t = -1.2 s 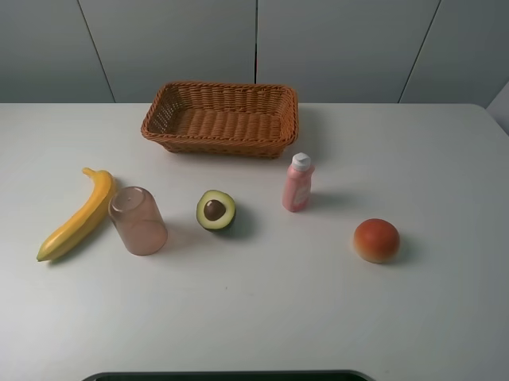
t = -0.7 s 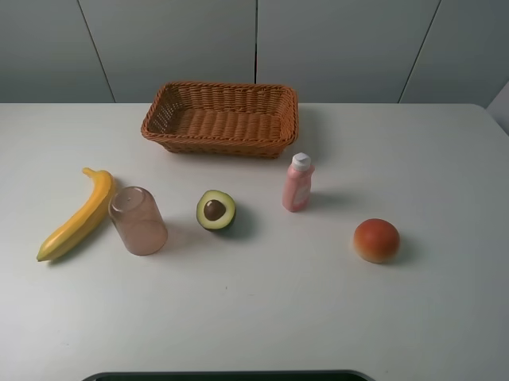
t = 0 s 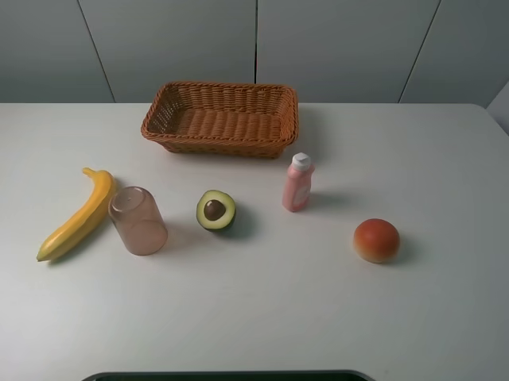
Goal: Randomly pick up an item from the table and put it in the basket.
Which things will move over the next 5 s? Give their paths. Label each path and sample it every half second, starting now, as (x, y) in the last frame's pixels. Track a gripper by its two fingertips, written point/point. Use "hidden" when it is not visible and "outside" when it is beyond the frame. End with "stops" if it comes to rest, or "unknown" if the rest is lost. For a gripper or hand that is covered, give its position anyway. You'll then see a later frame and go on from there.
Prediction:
halved avocado: (216, 210) (216, 210) (216, 210) (216, 210) (216, 210) (215, 213) (214, 217) (214, 217) (213, 216) (196, 84) (209, 25)
black robot gripper: outside outside (235, 108)/(247, 98) (199, 180)/(237, 156) (191, 224)/(237, 195) (192, 238)/(237, 209) (195, 244)/(237, 214) (200, 238)/(227, 217) (200, 236)/(226, 215) (176, 107)/(210, 84) (190, 43)/(223, 25)

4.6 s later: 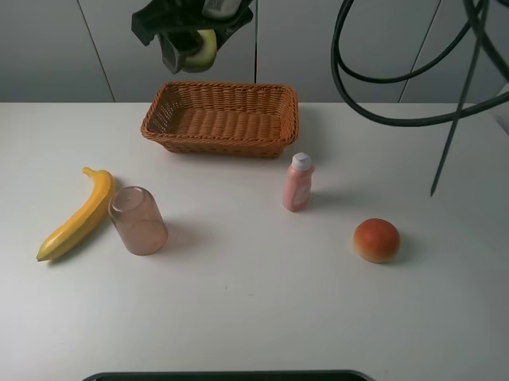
halved avocado: (196, 50) (212, 19) (212, 115) (210, 120) stops
black robot gripper: (174, 74)/(209, 51) (194, 36)/(226, 19) (201, 125)/(222, 116) (196, 129)/(226, 118) (193, 126)/(230, 112) (191, 118)/(232, 103) outside outside outside outside outside

